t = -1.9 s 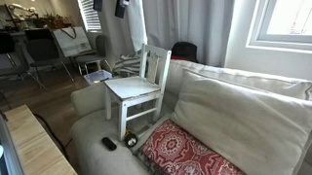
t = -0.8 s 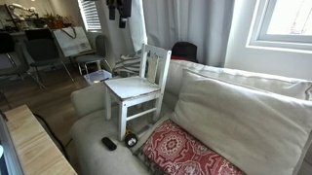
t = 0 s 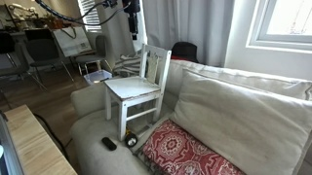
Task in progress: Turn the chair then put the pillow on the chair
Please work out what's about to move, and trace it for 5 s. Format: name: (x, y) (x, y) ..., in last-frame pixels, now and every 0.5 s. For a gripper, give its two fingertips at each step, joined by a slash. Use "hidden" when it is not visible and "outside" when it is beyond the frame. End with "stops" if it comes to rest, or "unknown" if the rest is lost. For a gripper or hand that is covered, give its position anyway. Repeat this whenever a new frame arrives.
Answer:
small white wooden chair: (138, 89) (138, 89) (138, 89) (138, 89) (138, 89) (138, 89) (138, 89) (138, 89) (137, 89) (134, 89) (125, 87)
gripper: (136, 40)/(136, 34) (137, 41)/(139, 36) (136, 41)/(139, 33) (137, 48)/(140, 39) (142, 50)/(146, 40) (146, 52)/(150, 42) (147, 56)/(151, 45) (150, 55)/(152, 49) (151, 54)/(152, 51) (144, 53)/(145, 50) (128, 48)/(130, 46)

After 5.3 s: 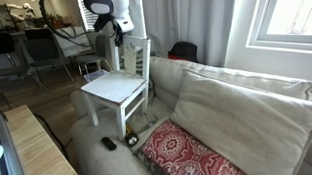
small white wooden chair: (119, 86) (115, 82) (110, 79) (112, 71) (118, 68) (129, 71) (136, 74) (132, 78) (127, 80) (125, 81) (124, 81)
gripper: (121, 46)/(122, 44) (114, 43)/(114, 41) (108, 41)/(109, 38) (104, 31)/(104, 29) (109, 31)/(108, 29) (120, 33)/(119, 31) (124, 41)/(123, 39) (116, 43)/(114, 41) (108, 47)/(106, 46) (103, 51)/(101, 49) (105, 54)/(100, 48)

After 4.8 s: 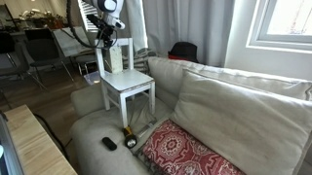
gripper: (104, 53)/(100, 49) (104, 55)/(99, 49) (106, 56)/(103, 48) (105, 52)/(103, 42) (110, 47)/(109, 37) (129, 40)/(128, 30) (156, 45)/(156, 35) (162, 47)/(163, 38) (197, 63)/(199, 52) (208, 79)/(212, 70) (211, 85)/(217, 76)

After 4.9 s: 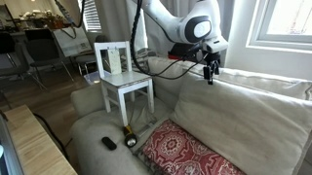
beige pillow: (242, 122) (242, 122) (243, 122) (240, 115) (222, 97) (203, 78) (175, 61) (163, 60) (136, 51) (113, 45) (108, 45)
gripper: (211, 84)/(217, 75) (213, 92)/(218, 85) (215, 89)/(216, 87) (214, 83)/(215, 81) (207, 65)/(206, 64) (189, 49)/(188, 48) (166, 34)/(166, 33) (160, 36)/(160, 34) (139, 27)/(138, 26) (117, 21)/(115, 20) (109, 22)/(107, 20)

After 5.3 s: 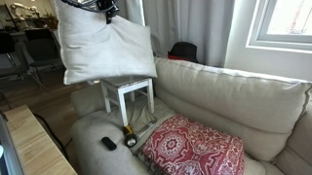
beige pillow: (104, 46) (101, 44) (96, 40) (100, 45) (104, 50) (107, 51) (108, 56) (105, 58) (103, 60) stops
gripper: (109, 24)/(106, 22) (104, 23)/(101, 22) (101, 21)/(99, 20) (102, 28)/(100, 27) (105, 31)/(103, 29) (107, 32)/(105, 31) (107, 40)/(103, 38) (108, 38)/(98, 32) (109, 32)/(99, 24) (108, 15)/(95, 5) outside

